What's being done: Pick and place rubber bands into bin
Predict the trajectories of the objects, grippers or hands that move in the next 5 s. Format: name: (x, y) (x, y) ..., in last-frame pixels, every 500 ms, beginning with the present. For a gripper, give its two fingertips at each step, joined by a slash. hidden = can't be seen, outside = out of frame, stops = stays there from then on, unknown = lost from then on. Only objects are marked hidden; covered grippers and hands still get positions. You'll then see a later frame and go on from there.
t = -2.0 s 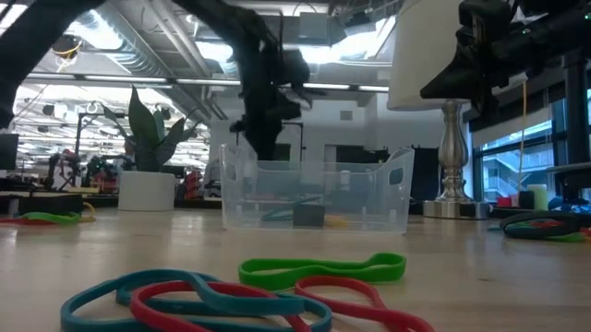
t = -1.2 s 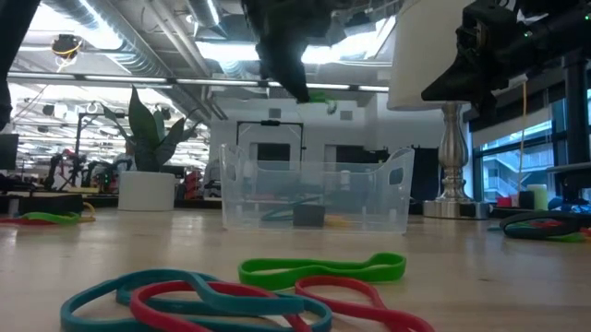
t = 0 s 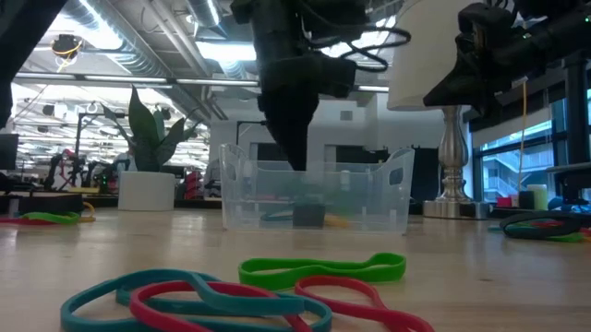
green rubber band: (319, 187) (322, 202) (325, 214) stops
yellow rubber band: (585, 232) (585, 232) (585, 232) (585, 232) (585, 232) (585, 232) (585, 232) (585, 232) (585, 226) (547, 144) (521, 93)
red rubber band: (560, 227) (560, 227) (560, 227) (560, 227) (560, 227) (560, 227) (560, 227) (560, 227) (560, 227) (563, 193) (523, 161)
robot's left gripper: (301, 173)/(303, 172) (296, 158)/(299, 156) (254, 90)/(254, 90) (179, 70)/(179, 69) (147, 82)/(147, 82) stops
robot's right gripper: (423, 101)/(423, 103) (423, 102)/(423, 103) (420, 96)/(420, 97) (417, 95)/(417, 95) (458, 126)/(458, 126) (564, 182)/(569, 182) (581, 220)/outside (586, 239)/outside (585, 232)/(587, 232) (538, 120)/(538, 120) (519, 59)/(519, 59)

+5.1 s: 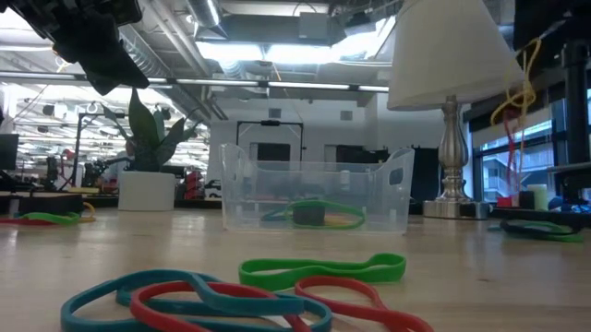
yellow rubber band: (517, 85) (528, 106) (480, 89) (432, 72) (350, 143) (335, 184) (321, 195) (325, 209) (327, 214) stops
red rubber band: (513, 155) (526, 192) (513, 212) (500, 231) stops
robot's left gripper: (147, 85)/(147, 84) (148, 85)/(148, 85) (148, 85)/(148, 85) (148, 85)/(148, 85) (148, 85)/(148, 85) (146, 85)/(146, 84) (142, 83)/(142, 83) (139, 82)/(139, 82) (139, 82)/(139, 82) (131, 87)/(131, 87) (114, 75)/(114, 75)
robot's right gripper: (519, 52)/(519, 52) (525, 68)/(525, 68) (507, 60)/(507, 60) (412, 35)/(412, 35) (344, 111)/(344, 111) (333, 157)/(333, 157) (322, 183)/(322, 183) (317, 204)/(323, 205) (323, 151)/(333, 155) (382, 79)/(385, 81) (465, 84)/(464, 85)

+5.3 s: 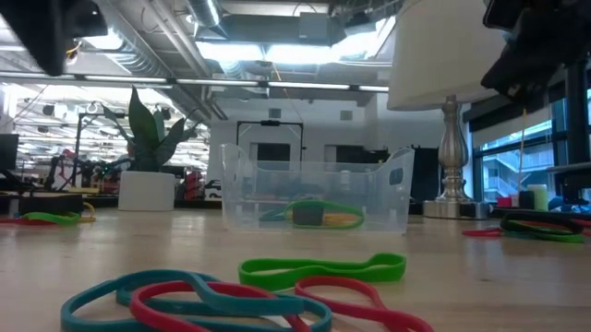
teal rubber band: hidden hidden hidden hidden hidden hidden (171, 37) (235, 71) (280, 116) (285, 154) (290, 191)
robot's left gripper: (48, 77)/(48, 77) outside outside outside outside outside (125, 8)/(125, 7) (281, 46)/(281, 46) (307, 134)/(307, 134) (294, 170)/(293, 169) (295, 144)/(297, 142)
robot's right gripper: (485, 83)/(484, 83) (485, 82)/(485, 83) (486, 83)/(485, 84) (486, 83)/(485, 84) (486, 84)/(485, 85) (486, 83)/(485, 85) (486, 83)/(485, 84) (485, 97)/(484, 98) (477, 101)/(476, 102) stops

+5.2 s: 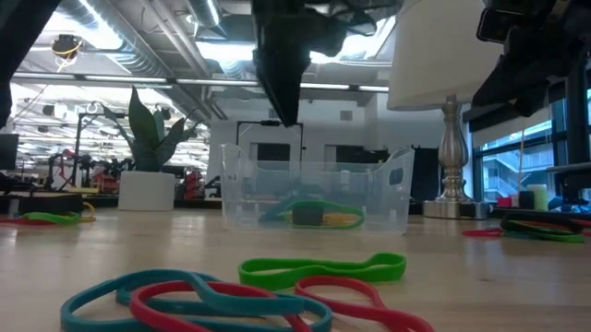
red rubber band: (364, 306) (364, 306) (364, 306) (364, 306) (364, 306) (363, 306) (362, 306) (380, 269) (428, 177) (466, 103) hidden
red rubber band: (220, 310) (220, 310) (220, 310) (220, 310) (220, 310) (220, 310) (220, 310) (256, 274) (347, 184) (420, 113) hidden
teal rubber band: (194, 305) (194, 305) (194, 305) (194, 305) (194, 305) (194, 305) (194, 305) (197, 305) (203, 303) (209, 302) (209, 305)
robot's left gripper: (289, 125)/(292, 124) (257, 88)/(257, 88) (150, 95)/(150, 95) (112, 94)/(112, 94) stops
robot's right gripper: (475, 101)/(475, 102) (452, 70)/(452, 70) (361, 12)/(361, 12) (317, 8)/(317, 8) (374, 128)/(374, 129) (418, 150)/(418, 151) (362, 233)/(367, 238) outside (461, 178)/(461, 178) outside (314, 1)/(314, 1)

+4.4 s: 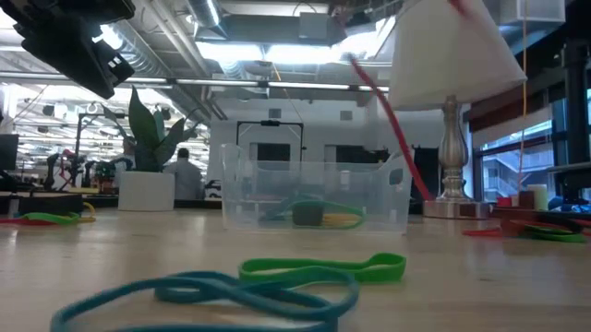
red rubber band: (466, 103) hidden (307, 143) (297, 169) (287, 195) (282, 211) stops
red rubber band: (420, 113) hidden (301, 145) (292, 171) (283, 197) (277, 213) stops
robot's left gripper: (110, 95)/(110, 95) (107, 95)/(107, 95) (108, 95)/(107, 95) (125, 97)/(124, 97) (124, 97)/(124, 97) (126, 97)/(126, 97) (166, 79)/(166, 79) (142, 148)/(142, 148) (99, 169)/(103, 167) (55, 182)/(61, 179) (42, 202)/(39, 203)
robot's right gripper: outside outside (303, 106)/(303, 106) (303, 191)/(303, 191) (308, 145)/(310, 150) (334, 116)/(334, 121) (430, 66)/(429, 69) (458, 98)/(457, 100) (457, 99)/(456, 101) stops

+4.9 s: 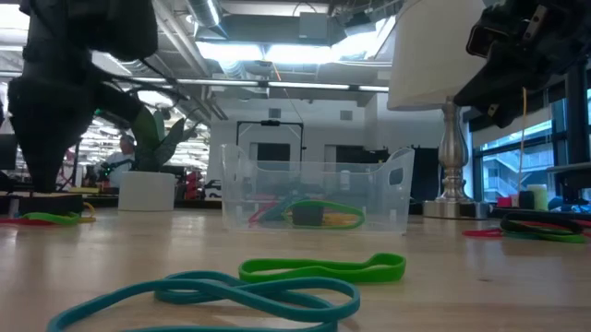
wide black rubber band: (51, 205) (69, 177) (109, 133) (145, 118) (211, 132) (301, 160) (310, 189) (309, 205) stops
green rubber band: (51, 219) (61, 204) (115, 204) (111, 215) (102, 219) stops
robot's left gripper: (44, 196)/(43, 196) (43, 190)/(43, 190) (110, 119)/(110, 119) (112, 120)/(112, 120) (218, 107)/(218, 107) (305, 151)/(305, 151) (304, 174)/(305, 172) (301, 147)/(304, 144) (261, 108)/(261, 108) (173, 112)/(173, 111) (153, 98)/(153, 98)
robot's right gripper: (455, 101)/(454, 102) (452, 102)/(452, 103) (452, 102)/(452, 102) (452, 102)/(452, 103) (452, 106)/(452, 107) (451, 117)/(451, 118) (451, 117)/(451, 118) (451, 117)/(451, 117) (447, 109)/(447, 110) (416, 83)/(416, 84) (448, 124)/(449, 125)

